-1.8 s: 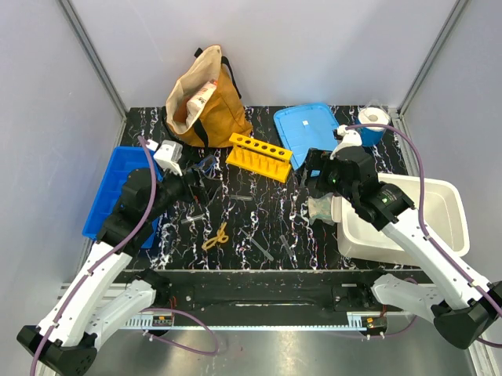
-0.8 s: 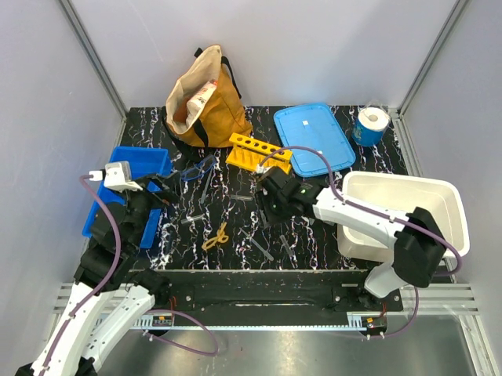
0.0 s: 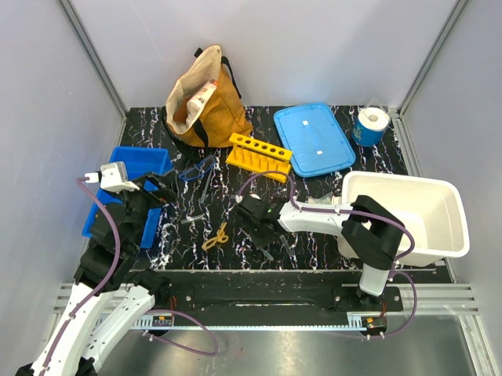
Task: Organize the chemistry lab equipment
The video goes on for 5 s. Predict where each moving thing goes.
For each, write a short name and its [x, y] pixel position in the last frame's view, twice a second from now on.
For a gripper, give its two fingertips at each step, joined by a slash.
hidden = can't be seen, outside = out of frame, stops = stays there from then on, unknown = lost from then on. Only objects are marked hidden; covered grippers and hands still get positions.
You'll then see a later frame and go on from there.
clear plastic syringe: [258, 245] [258, 245] [245, 228] [230, 221] [227, 219] [193, 196] [142, 194] [121, 218] hidden hidden hidden
robot's left gripper: [146, 177]/[174, 170] [159, 183]/[186, 177] [197, 213]/[215, 208] [219, 211]/[228, 208] [225, 211]/[226, 211] [203, 191]/[203, 191] [118, 192]/[118, 192] [108, 219]/[109, 219] [112, 234]/[114, 227] [124, 206]/[136, 192] [167, 194]/[185, 189]
robot's right gripper: [257, 248]/[262, 245] [258, 245]/[259, 244] [256, 236]/[256, 236] [228, 220]/[228, 220] [225, 219]/[225, 219] [229, 227]/[242, 221] [241, 234]/[256, 227] [244, 239]/[259, 232] [242, 239]/[258, 232] [243, 234]/[260, 228] [247, 220]/[260, 216]

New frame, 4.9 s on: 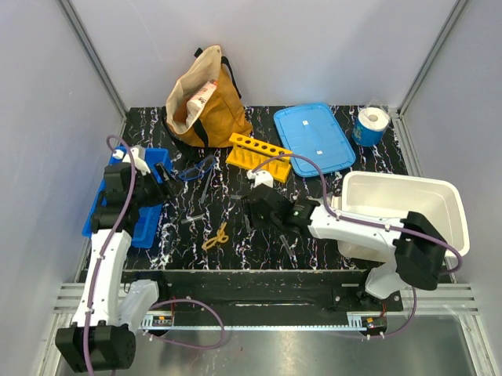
clear plastic syringe: [206, 186] [206, 186] [206, 186] [206, 186] [206, 186] [164, 188] [133, 216] hidden hidden hidden hidden
robot's left gripper: [165, 193]/[182, 186] [183, 182]/[197, 181] [199, 190]/[207, 191] [202, 197]/[207, 197] [206, 199]/[206, 199] [183, 180]/[183, 180] [132, 223]/[132, 223] [129, 235]/[129, 233] [129, 232]/[132, 223] [171, 196]/[183, 189] [191, 199]/[204, 197]
robot's right gripper: [244, 221]/[258, 217] [254, 219]/[267, 216] [262, 216]/[274, 213] [267, 214]/[280, 211] [270, 213]/[283, 210] [268, 215]/[282, 212] [267, 217]/[280, 213] [264, 221]/[278, 218] [263, 222]/[277, 218] [268, 230]/[282, 226] [280, 240]/[292, 237]

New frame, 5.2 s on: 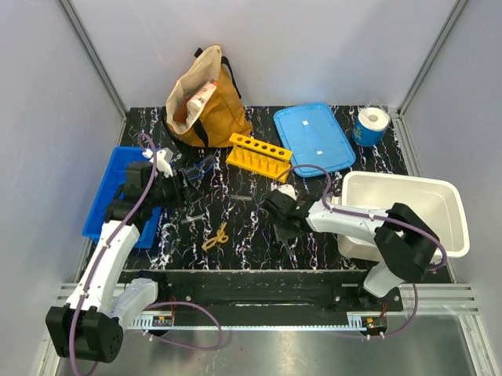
glass test tube: [286, 246] [286, 246] [285, 246] [274, 216] [264, 164] [251, 142] [252, 144] [253, 145] [253, 147] [253, 150] [253, 153]
robot's right gripper: [280, 237]/[291, 234] [280, 242]/[288, 239] [281, 239]/[284, 238] [266, 203]/[269, 202] [262, 145]/[265, 144] [247, 134]/[249, 133] [246, 135]/[249, 134] [247, 136]/[250, 135] [247, 139]/[250, 137] [247, 141]/[251, 139] [249, 148]/[257, 144]

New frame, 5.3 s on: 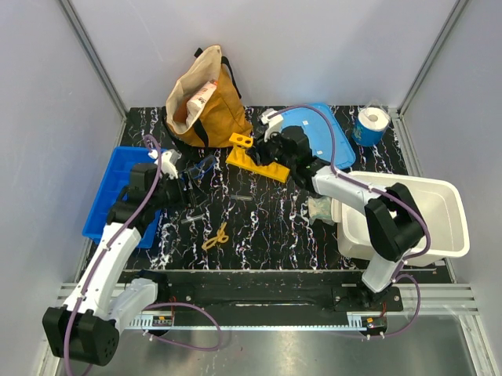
glass test tube: [241, 197] [241, 197] [241, 197] [241, 197] [241, 197] [241, 197] [242, 198] [244, 181] [246, 158] [245, 141] [244, 140]
robot's left gripper: [193, 199]/[208, 197] [187, 196]/[203, 194] [184, 195]/[199, 193] [181, 194]/[197, 192] [179, 194]/[195, 192] [179, 194]/[195, 192] [179, 194]/[195, 192] [184, 196]/[200, 194] [187, 199]/[202, 198] [180, 197]/[197, 196] [180, 198]/[196, 197]
robot's right gripper: [246, 151]/[254, 146] [235, 186]/[245, 181] [240, 184]/[252, 190] [244, 181]/[250, 192] [246, 188]/[250, 199] [247, 193]/[251, 204] [250, 196]/[252, 200] [255, 188]/[257, 190] [245, 145]/[248, 145] [242, 131]/[244, 130] [238, 130]/[241, 129]

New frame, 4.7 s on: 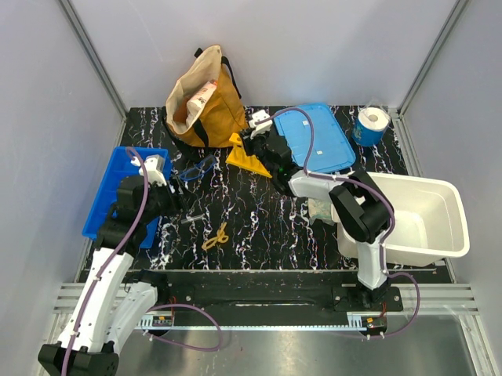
glass test tube: [244, 139] [243, 140] [243, 141] [244, 144] [245, 149] [245, 152] hidden [245, 152] stops
robot's left gripper: [180, 198]/[196, 197] [180, 199]/[197, 197] [180, 199]/[196, 197] [179, 199]/[195, 197] [179, 199]/[195, 197] [178, 199]/[194, 196] [164, 201]/[182, 196] [140, 200]/[161, 192] [174, 201]/[192, 205] [187, 212]/[195, 226] [186, 216]/[191, 226]
robot's right gripper: [240, 131]/[243, 130] [239, 130]/[241, 129] [239, 131]/[241, 130] [239, 135]/[241, 134] [241, 139]/[244, 138] [241, 144]/[247, 141] [213, 165]/[220, 161] [204, 192]/[212, 195] [235, 204]/[243, 203] [276, 187]/[284, 185] [284, 186]/[292, 184]

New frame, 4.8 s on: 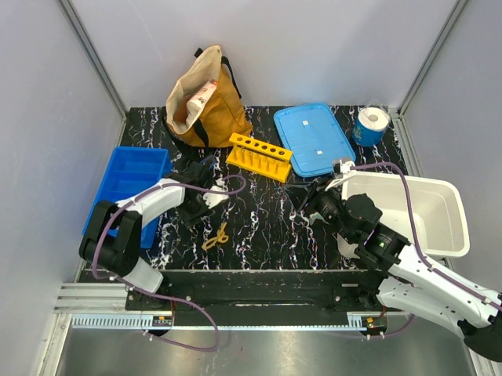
glass test tube: [193, 219] [193, 219] [194, 220] [194, 221] [194, 222] hidden hidden hidden hidden hidden [230, 149]
robot's left gripper: [184, 217]/[190, 228] [189, 217]/[193, 225] [196, 220]/[199, 226] [198, 222]/[201, 227] [203, 220]/[205, 223] [205, 220]/[206, 222] [212, 196]/[213, 199] [228, 157]/[230, 159] [233, 139]/[236, 140] [229, 132]/[231, 133] [231, 135]/[233, 136]
robot's right gripper: [284, 186]/[292, 184] [286, 186]/[294, 183] [286, 185]/[295, 183] [287, 186]/[295, 183] [284, 187]/[292, 185] [284, 188]/[292, 186] [275, 191]/[297, 186] [275, 192]/[297, 187] [271, 196]/[295, 191] stops

